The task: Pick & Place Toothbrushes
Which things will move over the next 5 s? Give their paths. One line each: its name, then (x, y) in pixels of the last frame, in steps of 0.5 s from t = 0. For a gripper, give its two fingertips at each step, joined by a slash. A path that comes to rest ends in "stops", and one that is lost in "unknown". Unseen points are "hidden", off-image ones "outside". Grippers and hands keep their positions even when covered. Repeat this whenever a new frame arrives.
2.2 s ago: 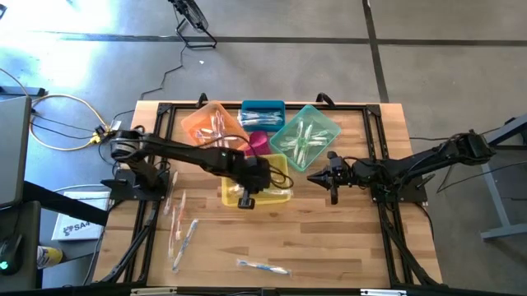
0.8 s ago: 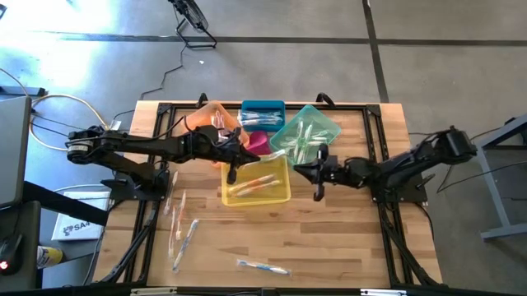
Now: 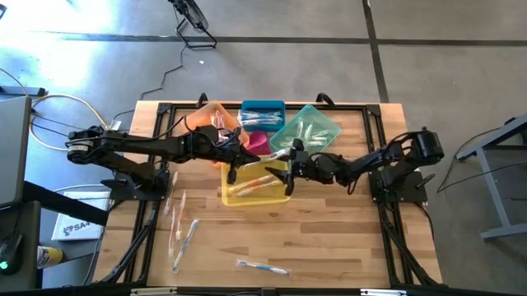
green wrapped toothbrush: (261, 160) (261, 161) (261, 161) (262, 161) (262, 161) (267, 158) (282, 148) (297, 139) (303, 135) (300, 138) (299, 138)
robot's left gripper: (260, 159)/(260, 159) (260, 160)/(260, 160) (260, 159)/(260, 159) (260, 156)/(259, 163) (260, 155)/(260, 163) (255, 150)/(255, 158) (250, 152)/(250, 160) stops
robot's right gripper: (267, 167)/(269, 157) (267, 163)/(268, 159) (268, 162)/(268, 161) (268, 162)/(268, 161) (268, 160)/(268, 160) (270, 157)/(270, 157) (290, 142)/(290, 142) (308, 129)/(309, 129) (307, 133)/(307, 132) (308, 133)/(313, 131) (312, 130)/(318, 127)

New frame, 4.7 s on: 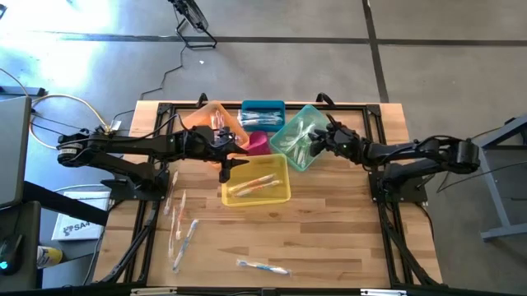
robot's left gripper: (249, 153)/(249, 161) (247, 155)/(247, 162) (247, 155)/(247, 163) (247, 155)/(247, 162) (248, 154)/(248, 162) (248, 154)/(249, 161) (248, 155)/(249, 162) (246, 159)/(247, 166) (244, 161)/(245, 167) stops
robot's right gripper: (308, 134)/(314, 131) (310, 130)/(315, 128) (308, 131)/(311, 128) (310, 135)/(311, 132) (305, 156)/(305, 154) (301, 165)/(301, 164) (299, 168)/(299, 168) (300, 175)/(300, 174) (295, 184)/(295, 184) (274, 211)/(274, 210) (273, 240)/(273, 239)

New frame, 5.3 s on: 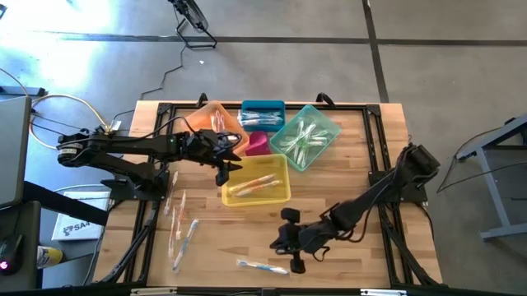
blue wrapped toothbrush: (264, 266) (264, 266) (264, 266) (264, 267) (264, 267) (263, 268) (264, 266) (265, 259) (264, 243) (265, 221) (269, 207)
robot's left gripper: (241, 160)/(242, 167) (241, 160)/(242, 167) (240, 161)/(241, 167) (240, 161)/(241, 167) (239, 161)/(240, 168) (239, 161)/(240, 168) (238, 162)/(239, 169) (238, 162)/(239, 169) (239, 161)/(240, 168) (242, 149)/(243, 156) (244, 139)/(245, 147)
robot's right gripper: (272, 248)/(272, 247) (269, 263)/(269, 263) (273, 266)/(273, 266) (274, 270)/(273, 261) (272, 277)/(270, 268) (270, 276)/(268, 267) (271, 270)/(270, 263) (271, 253)/(271, 252) (268, 242)/(268, 241) (275, 221)/(275, 221) (287, 198)/(286, 197)

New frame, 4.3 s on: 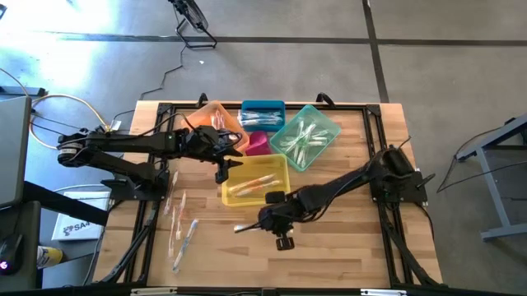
blue wrapped toothbrush: (263, 227) (267, 213) (272, 199) (273, 187) (267, 177) (262, 130) (255, 109) (259, 102) (262, 104) (262, 110) (261, 112)
robot's left gripper: (242, 156)/(243, 163) (244, 139)/(245, 147) (244, 141)/(245, 149) (244, 146)/(244, 154) (219, 146)/(219, 154) (204, 151)/(204, 159) stops
robot's right gripper: (269, 230)/(269, 230) (285, 202)/(285, 201) (286, 194)/(285, 194) (282, 192)/(282, 192) (275, 182)/(275, 181) (264, 141)/(264, 141) (258, 112)/(258, 111) (261, 106)/(262, 106) (267, 108)/(267, 107) stops

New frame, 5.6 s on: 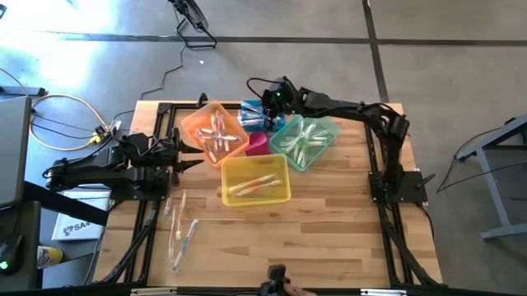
robot's left gripper: (204, 152)/(204, 160) (204, 152)/(204, 160) (204, 155)/(204, 162) (203, 155)/(204, 162) (203, 156)/(204, 163) (203, 155)/(204, 163) (204, 152)/(204, 159) (204, 152)/(204, 158) (205, 148)/(205, 154) (215, 161)/(216, 162) (212, 190)/(212, 190)
robot's right gripper: (260, 108)/(261, 106) (249, 123)/(249, 122) (239, 142)/(239, 142) (238, 150)/(238, 150) (237, 159)/(237, 159) (268, 150)/(268, 150) (307, 145)/(307, 145) (323, 149)/(323, 148) (320, 153)/(321, 153) stops

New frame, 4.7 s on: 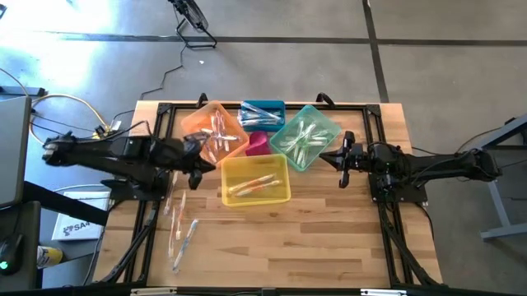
blue wrapped toothbrush: (185, 245) (185, 245) (185, 245) (185, 245) (185, 245) (185, 245) (185, 245) (184, 245) (184, 246) (196, 236) (216, 216)
robot's left gripper: (216, 167)/(216, 167) (205, 201)/(205, 201) (190, 225)/(190, 225) (188, 233)/(189, 233) (187, 232)/(189, 233) (187, 227)/(193, 230) (189, 231)/(196, 235) (189, 231)/(194, 235) (192, 234)/(192, 234) (205, 226)/(205, 226) (227, 208)/(227, 208)

